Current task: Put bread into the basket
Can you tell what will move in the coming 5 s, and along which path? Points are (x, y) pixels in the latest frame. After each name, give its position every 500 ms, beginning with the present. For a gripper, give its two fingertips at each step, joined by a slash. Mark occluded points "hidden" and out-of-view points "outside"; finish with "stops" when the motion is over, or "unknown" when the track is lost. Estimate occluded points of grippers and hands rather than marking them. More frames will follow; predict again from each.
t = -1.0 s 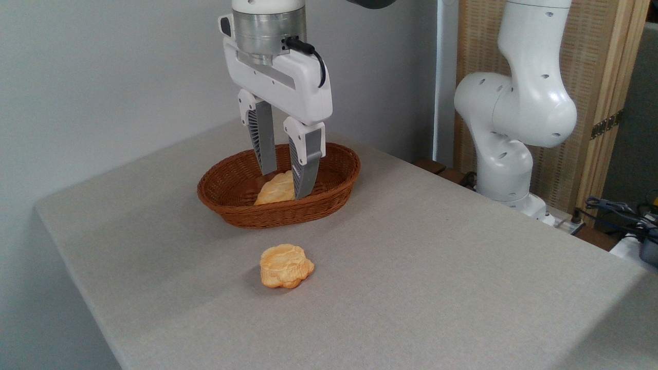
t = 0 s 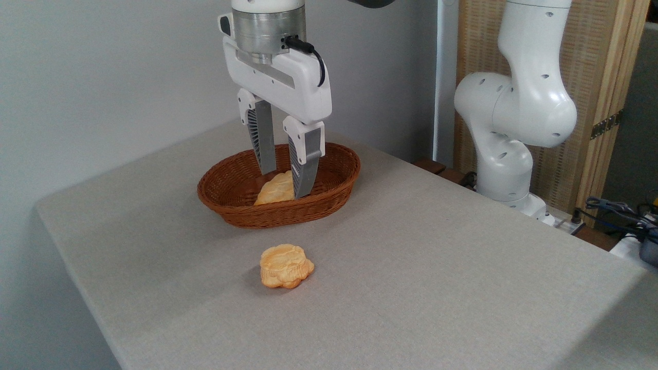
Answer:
round golden bread roll: (286, 266) (286, 266) (286, 266) (286, 266) (286, 266) (283, 265) (277, 262) (275, 262) (277, 264) (275, 262) (243, 200)
robot gripper: (269, 173)/(301, 197) (273, 173)/(305, 197) (282, 172)/(313, 195) (280, 187)/(310, 212) (274, 222)/(304, 249) (269, 243)/(298, 270) (269, 251)/(294, 278) (271, 256)/(292, 280) (273, 259)/(290, 276) (270, 254)/(285, 271) (240, 193)/(254, 211)

